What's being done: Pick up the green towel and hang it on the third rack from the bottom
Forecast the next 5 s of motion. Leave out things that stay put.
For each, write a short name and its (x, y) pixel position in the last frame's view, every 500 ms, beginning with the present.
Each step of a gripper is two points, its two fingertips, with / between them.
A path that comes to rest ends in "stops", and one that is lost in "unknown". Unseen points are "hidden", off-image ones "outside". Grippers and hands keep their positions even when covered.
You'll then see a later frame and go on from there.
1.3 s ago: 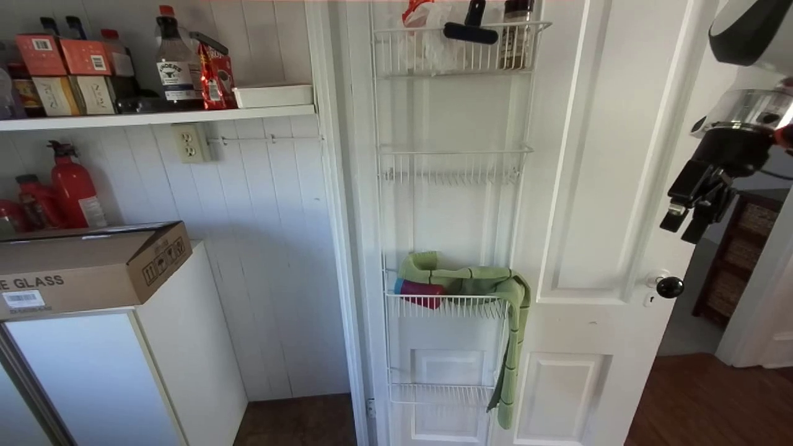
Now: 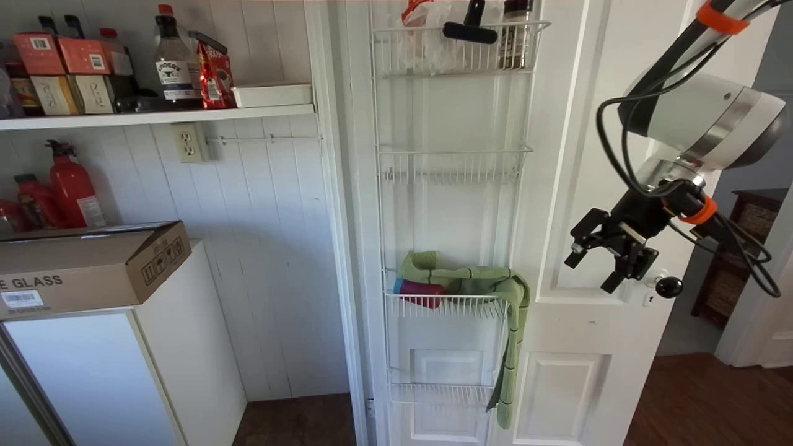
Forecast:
green towel: (486, 310) (486, 310) (486, 310) (486, 310) (486, 309) (486, 309) (494, 305) (518, 292) (537, 273) (548, 250) (552, 244)
gripper: (605, 290)/(572, 269) (569, 299)/(534, 273) (547, 296)/(514, 270) (533, 289)/(504, 265) (521, 286)/(503, 272) (514, 281)/(511, 279) (517, 271)/(516, 271) (539, 246)/(537, 245) (555, 227)/(554, 226) (569, 188)/(568, 187) (573, 181)/(572, 180)

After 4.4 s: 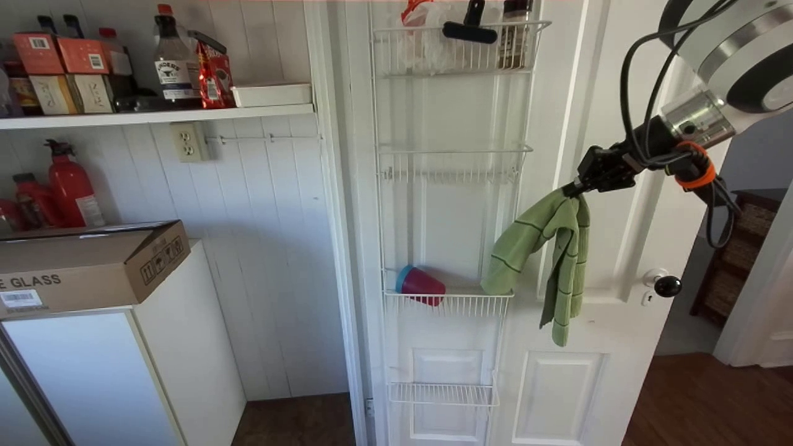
green towel: (548, 251) (551, 245) (558, 220) (566, 182) (566, 160) (550, 158) (542, 171) (533, 172) (529, 170) stops
gripper: (566, 196)/(565, 195) (573, 181)/(572, 181) (579, 158)/(578, 158) (590, 109)/(589, 108) (581, 71)/(581, 71) (548, 70)/(548, 70) (522, 91)/(522, 91) (496, 105)/(495, 104) (488, 110)/(487, 110) (486, 110)/(486, 110) (466, 115)/(466, 115)

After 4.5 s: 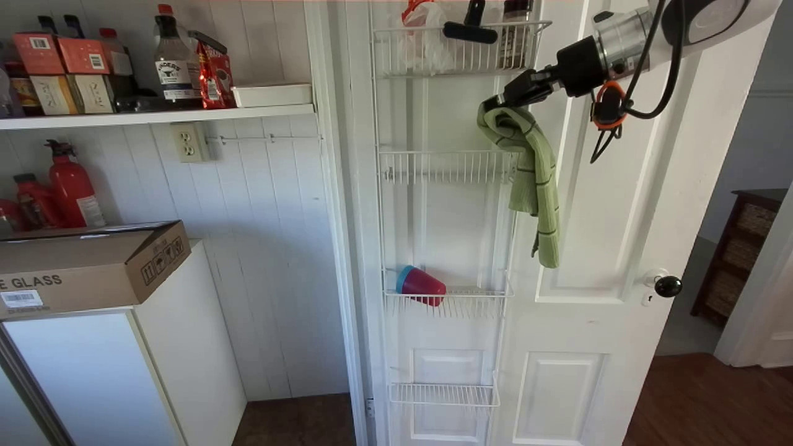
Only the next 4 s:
gripper: (485, 110)/(485, 110) (465, 116)/(465, 116) (459, 122)/(459, 122) (456, 123)/(454, 123) (465, 120)/(460, 118) (489, 107)/(488, 104) (537, 115)/(539, 114) (589, 94)/(594, 93) (647, 72)/(651, 69)

